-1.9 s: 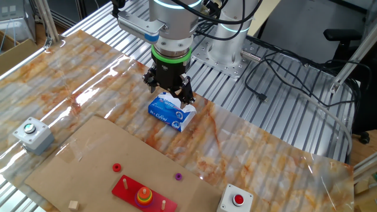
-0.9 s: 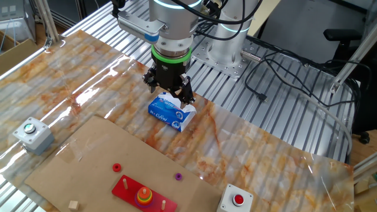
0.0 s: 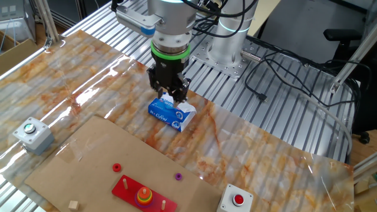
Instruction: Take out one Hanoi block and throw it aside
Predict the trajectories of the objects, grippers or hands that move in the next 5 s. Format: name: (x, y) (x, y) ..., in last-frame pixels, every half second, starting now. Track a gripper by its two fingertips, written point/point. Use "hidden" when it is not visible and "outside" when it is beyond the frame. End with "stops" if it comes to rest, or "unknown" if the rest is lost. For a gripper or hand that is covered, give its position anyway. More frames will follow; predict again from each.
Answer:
gripper: (176, 105)/(160, 96) (171, 104)/(165, 101) (171, 105)/(165, 102) (172, 105)/(166, 102) (170, 103)/(170, 103) (168, 110)/(168, 110) (163, 119)/(163, 119) (160, 130)/(160, 130) (154, 141)/(154, 141) stops

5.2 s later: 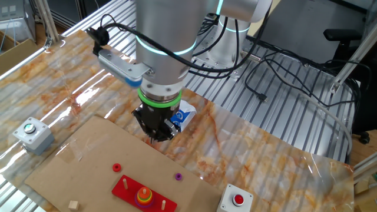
gripper: (154, 141)/(154, 141) (153, 142)/(153, 142) (153, 143)/(153, 143) (153, 148)/(153, 148) (150, 163)/(150, 163) (143, 175)/(143, 175) (141, 185)/(141, 185) (142, 184)/(142, 184) (142, 186)/(142, 186) (147, 187)/(140, 183) (151, 190)/(138, 182)

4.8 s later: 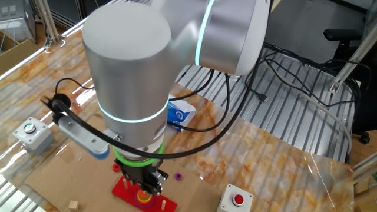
gripper: (148, 191)/(139, 185) (151, 193)/(138, 184) (150, 194)/(138, 185) (145, 198)/(133, 189) (148, 196)/(135, 188) (151, 193)/(139, 184) (150, 192)/(137, 183) (148, 191)/(136, 183) (149, 192)/(137, 184) stops

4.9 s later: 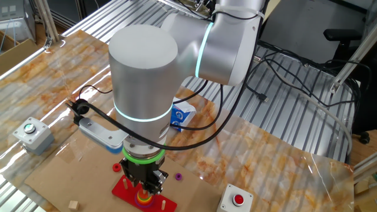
orange Hanoi ring: (144, 193) (144, 193) (144, 193) (144, 193) (142, 193) (142, 192) (142, 191) (142, 189) (145, 185) (150, 176) (158, 171)
gripper: (150, 193)/(138, 185) (150, 195)/(138, 187) (150, 194)/(138, 187) (150, 195)/(138, 187) (148, 194)/(140, 189) (148, 194)/(140, 189) (148, 193)/(140, 188) (148, 192)/(140, 187) (149, 188)/(141, 183) (154, 181)/(146, 176) (162, 170)/(154, 165)

